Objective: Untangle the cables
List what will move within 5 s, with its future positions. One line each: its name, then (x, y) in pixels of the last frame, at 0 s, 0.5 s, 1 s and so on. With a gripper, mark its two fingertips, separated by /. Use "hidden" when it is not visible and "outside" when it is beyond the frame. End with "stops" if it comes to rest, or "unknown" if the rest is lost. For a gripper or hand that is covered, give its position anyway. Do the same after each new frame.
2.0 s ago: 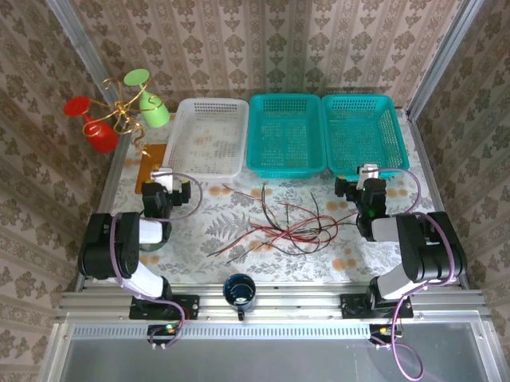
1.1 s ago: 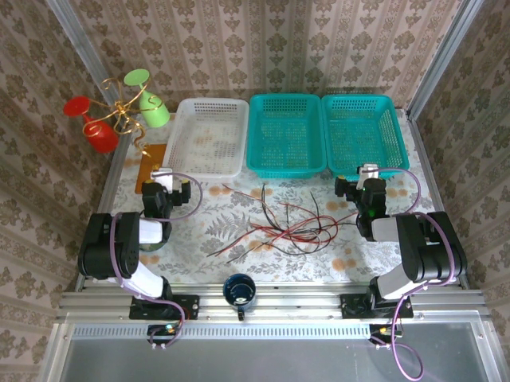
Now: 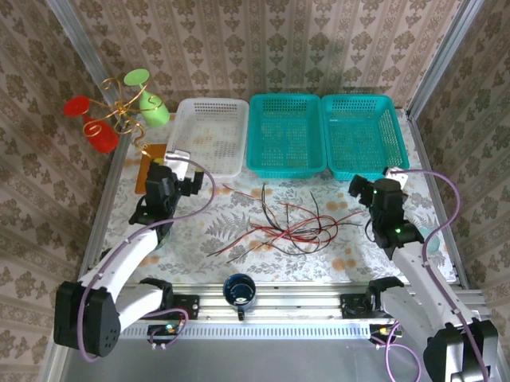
red cable: (300, 228) (300, 228) (300, 228) (300, 228) (300, 228) (301, 228) (309, 213) (309, 197) (311, 185) (313, 173) (316, 159)
red cable: (298, 232) (298, 232) (298, 232) (298, 232) (298, 232) (298, 232) (301, 221) (297, 213) (298, 201) (299, 189) (301, 175)
black cable: (295, 223) (295, 223) (295, 223) (295, 223) (295, 223) (295, 223) (295, 222) (287, 217) (281, 215) (275, 213) (271, 211)
black cable: (308, 235) (308, 235) (308, 235) (308, 235) (308, 235) (308, 235) (307, 238) (304, 236) (301, 234) (297, 232) (294, 230)
robot's left gripper: (165, 161)/(196, 169) (212, 196)/(236, 212) (252, 210)/(265, 219) (275, 235)/(282, 242) (271, 238)/(276, 243) (274, 236)/(275, 236) (284, 190)/(284, 191) (283, 168)/(284, 169) (287, 169)/(287, 169) (275, 157)/(286, 170) (266, 157)/(280, 173)
robot's right gripper: (361, 178)/(390, 190) (306, 202)/(335, 208) (299, 210)/(324, 221) (327, 199)/(351, 215) (329, 199)/(352, 216) (328, 199)/(353, 215) (332, 189)/(355, 204) (319, 178)/(345, 174) (307, 161)/(310, 158) (312, 148)/(313, 148) (319, 111)/(320, 110)

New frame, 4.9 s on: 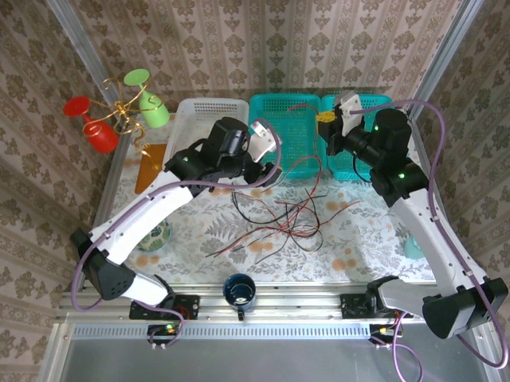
red cable: (315, 163) (319, 143) (315, 139) (315, 131) (335, 116) (381, 143) (395, 122) (390, 107) (378, 123) (392, 99) (374, 135)
red cable: (300, 179) (307, 161) (302, 161) (296, 158) (269, 149) (211, 155) (209, 159) (207, 162) (221, 165) (230, 170) (236, 173)
robot's left gripper: (265, 155)/(279, 170) (276, 154)/(287, 166) (292, 147)/(301, 160) (296, 153)/(296, 153) (263, 153)/(263, 153) (196, 154)/(196, 154) (192, 160)/(193, 160) (198, 162)/(199, 162) (207, 166)/(208, 166) (220, 168)/(220, 168) (226, 169)/(227, 169)
robot's right gripper: (317, 117)/(318, 117) (322, 96)/(322, 95) (320, 92)/(321, 91) (331, 91)/(332, 90) (379, 89)/(380, 89) (422, 93)/(423, 93) (426, 82)/(427, 82) (432, 45)/(433, 45) (414, 57)/(415, 57) (432, 26)/(433, 26) (384, 109)/(385, 109)

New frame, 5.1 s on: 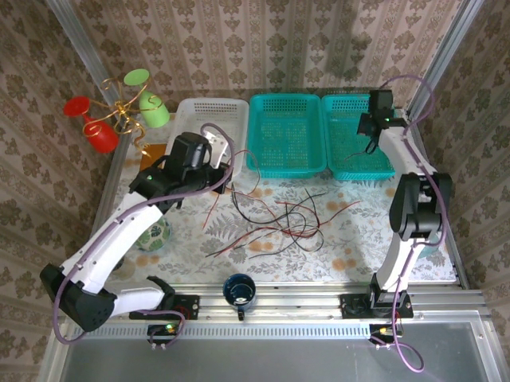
red cable: (367, 147) (357, 155) stops
red cable: (237, 174) (239, 173) (248, 156) (276, 127) (323, 111) (340, 121) (356, 132) (370, 140) (372, 139) stops
robot's left gripper: (230, 170)/(230, 170) (236, 171)/(237, 171) (241, 157)/(241, 157) (271, 125)/(271, 125) (319, 102)/(319, 102) (346, 98)/(346, 98) (353, 130)/(354, 130) (342, 134)/(357, 138) (329, 112)/(346, 115) (285, 135)/(303, 138) (270, 152)/(287, 154)
robot's right gripper: (374, 124)/(375, 124) (354, 151)/(355, 151) (350, 139)/(366, 142) (357, 135)/(377, 142) (382, 134)/(401, 148) (391, 131)/(410, 146) (390, 130)/(408, 146) (388, 130)/(406, 146) (384, 139)/(405, 156) (388, 144)/(419, 155) (382, 153)/(412, 159)

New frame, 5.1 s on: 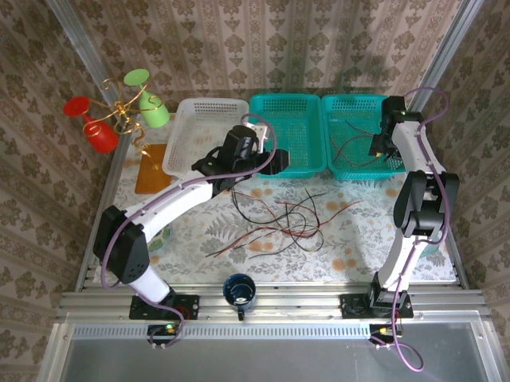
robot's left gripper: (270, 155)/(286, 157) (270, 156)/(286, 157) (270, 156)/(286, 158) (270, 156)/(287, 158) (270, 158)/(286, 159) (270, 158)/(287, 159) (270, 158)/(287, 159) (270, 158)/(287, 159) (270, 160)/(286, 161) (258, 161)/(274, 161) (239, 192)/(256, 194)
robot's right gripper: (382, 154)/(412, 159) (388, 152)/(417, 157) (380, 151)/(409, 157) (377, 151)/(406, 157) (385, 148)/(414, 152) (380, 149)/(408, 154) (376, 149)/(404, 155) (371, 149)/(399, 154) (364, 153)/(392, 157) (369, 141)/(399, 145) (331, 181)/(360, 182)

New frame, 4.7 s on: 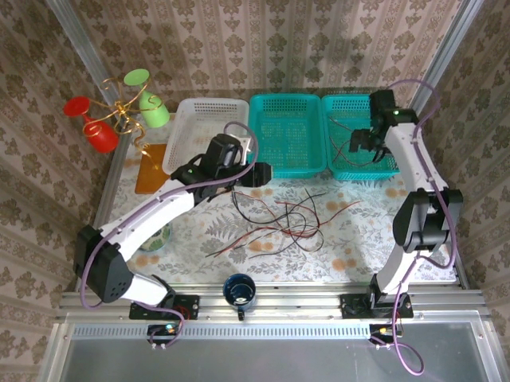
white cable: (288, 234) (288, 234) (288, 234) (288, 234) (288, 234) (290, 229) (293, 207) (290, 183) (288, 160) (297, 142) (302, 168)
black cable: (288, 236) (288, 236) (288, 236) (288, 236) (288, 235) (289, 230) (292, 208) (289, 184) (287, 161) (297, 146) (302, 170)
black cable: (293, 230) (293, 230) (293, 230) (293, 230) (293, 230) (295, 230) (302, 230) (306, 229) stops
robot's left gripper: (252, 171)/(269, 172) (233, 206)/(250, 208) (242, 232)/(252, 237) (248, 236)/(256, 240) (252, 241)/(255, 243) (254, 230)/(255, 231) (255, 182)/(255, 182) (254, 146)/(254, 146) (254, 126)/(254, 126) (255, 115)/(255, 116) (267, 145)/(267, 145)
robot's right gripper: (358, 148)/(389, 152) (321, 196)/(345, 198) (303, 207)/(324, 212) (304, 200)/(325, 205) (313, 194)/(335, 201) (319, 188)/(341, 196) (315, 184)/(339, 190) (311, 167)/(336, 162) (306, 163)/(327, 153) (301, 146)/(320, 131) (294, 149)/(304, 128)

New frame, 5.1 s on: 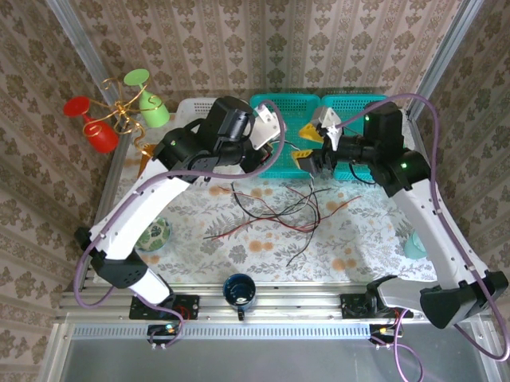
white cable: (303, 176) (304, 178) (303, 179) (298, 175) (292, 170) (288, 167) (287, 168) (287, 168) stops
black cable: (302, 177) (303, 179) (302, 180) (296, 175) (290, 170) (286, 166) (286, 167) (285, 167) (285, 167) stops
robot's left gripper: (268, 147)/(268, 148) (272, 159)/(272, 160) (273, 160)/(273, 161) (239, 135)/(253, 147) (240, 136)/(248, 135) (238, 125)/(242, 121) (245, 125)/(247, 123) (251, 128)/(252, 126) (249, 126)/(251, 124) (247, 127)/(249, 125) (246, 126)/(246, 126)
robot's right gripper: (292, 154)/(300, 134) (286, 161)/(289, 147) (284, 158)/(284, 156) (286, 154)/(286, 154) (280, 151)/(281, 150) (283, 142)/(283, 141) (280, 143)/(281, 142) stops

